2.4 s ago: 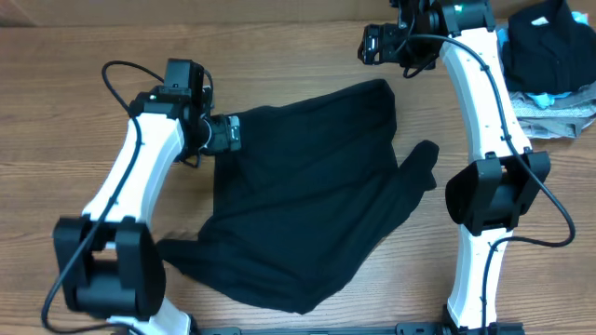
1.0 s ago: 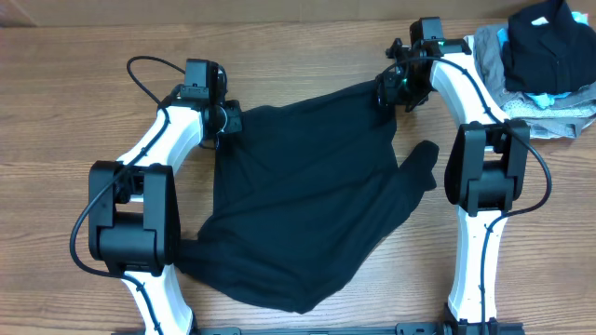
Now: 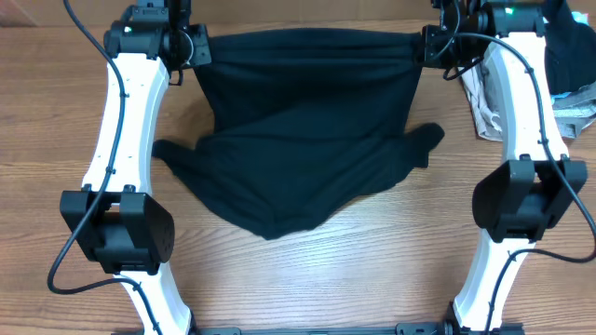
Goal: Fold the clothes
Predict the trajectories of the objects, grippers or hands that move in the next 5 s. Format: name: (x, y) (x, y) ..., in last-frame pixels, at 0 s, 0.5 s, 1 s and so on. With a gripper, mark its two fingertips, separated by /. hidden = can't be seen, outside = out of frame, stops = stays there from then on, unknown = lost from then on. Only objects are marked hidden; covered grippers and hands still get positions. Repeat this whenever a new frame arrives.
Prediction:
black t-shirt: (300, 125) (296, 109) (288, 99) (289, 135) (292, 178) (294, 157) (300, 160) (300, 162) (297, 167) stops
robot's left gripper: (190, 49)/(190, 49) (146, 8)/(147, 8) (29, 13)/(29, 13) outside outside (67, 35)/(67, 35) (149, 41)/(149, 41) (157, 34)/(185, 28) (138, 22)/(183, 20) (178, 70)/(226, 72) (183, 109)/(231, 111)
robot's right gripper: (417, 57)/(417, 57) (447, 35)/(447, 35) (519, 56)/(519, 56) outside outside (485, 55)/(485, 55) (432, 40)/(432, 40) (416, 17)/(428, 17) (400, 31)/(441, 36) (377, 92)/(414, 104) (345, 109)/(386, 118)

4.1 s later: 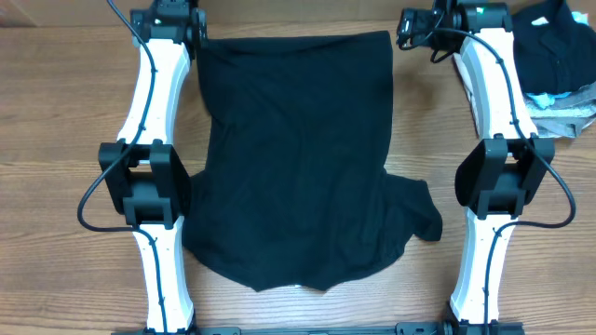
black t-shirt: (297, 167) (297, 167) (297, 167) (297, 167) (297, 167) (297, 167) (298, 167) (298, 167) (299, 167) (307, 167) (325, 167)
robot's left gripper: (140, 35)/(185, 34) (181, 76)/(228, 78) (183, 109)/(231, 111) (159, 120)/(220, 125) (165, 138)/(220, 139) (176, 126)/(227, 127) (188, 103)/(235, 104) (190, 112)/(236, 114) (190, 112)/(236, 114) (180, 90)/(227, 89) (178, 75)/(220, 74)
robot's right gripper: (396, 41)/(436, 47) (374, 96)/(411, 108) (342, 107)/(383, 116) (350, 148)/(402, 155) (368, 202)/(412, 215) (398, 195)/(435, 219) (429, 181)/(459, 212) (435, 204)/(452, 218) (443, 210)/(447, 213) (472, 201)/(474, 205) (507, 150)/(531, 188)

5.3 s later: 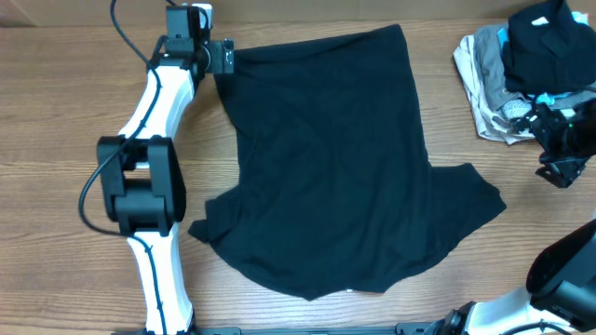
black t-shirt: (335, 167) (330, 167) (325, 167) (279, 168) (253, 169) (253, 169) (253, 169) (251, 167) (295, 153) (312, 147) (312, 147)
robot's left gripper: (187, 48)/(226, 49) (211, 62)/(236, 64) (202, 73)/(202, 73) (100, 143)/(100, 142) (83, 170)/(107, 151) (7, 104)/(54, 70) (19, 103)/(68, 69) (32, 100)/(82, 68) (44, 102)/(93, 72) (51, 101)/(101, 74) (60, 136)/(112, 111)
robot's right gripper: (506, 134)/(537, 171) (489, 136)/(518, 164) (471, 135)/(502, 160) (420, 124)/(454, 140) (390, 132)/(428, 144) (377, 151)/(409, 161) (378, 166)/(387, 169) (384, 146)/(385, 146) (438, 112)/(442, 114) (438, 93)/(475, 113) (444, 97)/(491, 123)

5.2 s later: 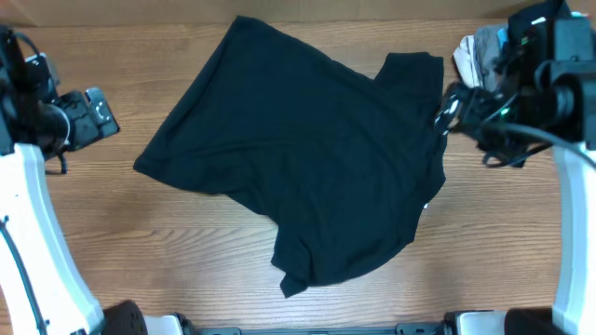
black t-shirt: (312, 147) (312, 147) (312, 147) (312, 147) (312, 147) (315, 147) (319, 147) (323, 147) stops
robot's left gripper: (50, 149)/(106, 122) (54, 146)/(108, 120) (74, 158)/(123, 134) (73, 152)/(122, 128) (76, 145)/(122, 121) (87, 151)/(132, 128) (91, 167)/(138, 144) (124, 187)/(166, 170) (155, 196)/(169, 186) (156, 197)/(168, 185) (166, 188)/(166, 187)
robot's right gripper: (422, 127)/(472, 148) (318, 240)/(362, 230) (327, 286)/(359, 286) (333, 297)/(362, 298) (336, 285)/(360, 284) (371, 279)/(372, 279) (401, 254)/(401, 254) (397, 228)/(424, 241) (408, 236)/(432, 250) (405, 238)/(428, 252) (388, 256)/(405, 267)

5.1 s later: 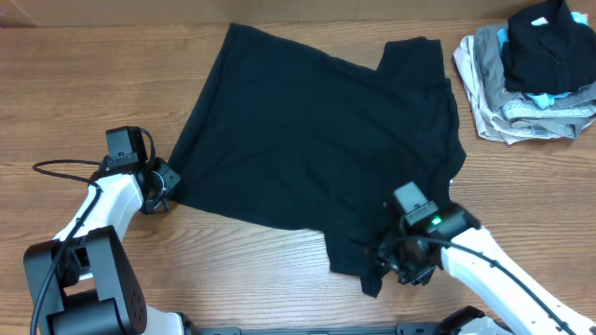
black t-shirt: (328, 147) (328, 147) (328, 147) (326, 153) (320, 157) (315, 158) (315, 150) stops
robot's left gripper: (165, 188)/(166, 188) (166, 190)/(166, 190) (166, 191)/(167, 191) (163, 199)/(163, 199) (130, 199)/(131, 199) (128, 189)/(129, 189) (142, 156)/(143, 156) (165, 156)/(165, 155) (174, 143)/(175, 143) (155, 147)/(194, 130) (154, 81)/(202, 75)
robot's right gripper: (383, 262)/(400, 272) (359, 265)/(383, 275) (357, 274)/(378, 277) (369, 293)/(370, 293) (398, 300)/(399, 300) (398, 259)/(398, 260) (418, 218)/(418, 218) (410, 209)/(410, 209) (407, 194)/(411, 196) (396, 179)/(425, 189) (405, 129)/(444, 140)

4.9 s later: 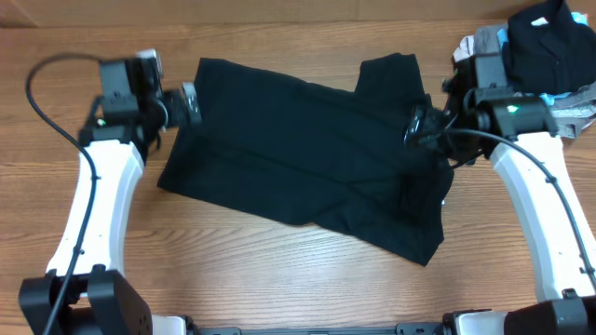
robot's left gripper: (150, 104)/(195, 94) (185, 45)/(230, 44) (189, 46)/(228, 47) (195, 60)/(229, 62) (193, 56)/(226, 58) (205, 58)/(223, 59) (213, 64)/(213, 64) (202, 63)/(202, 63) (205, 79)/(205, 79) stops
robot's right gripper: (404, 135)/(441, 146) (404, 131)/(444, 140) (398, 122)/(436, 131) (396, 121)/(434, 130) (395, 130)/(433, 138) (395, 128)/(433, 136) (395, 123)/(433, 131) (397, 85)/(436, 92) (388, 84)/(423, 90) (412, 83)/(432, 88) (412, 92)/(425, 96)

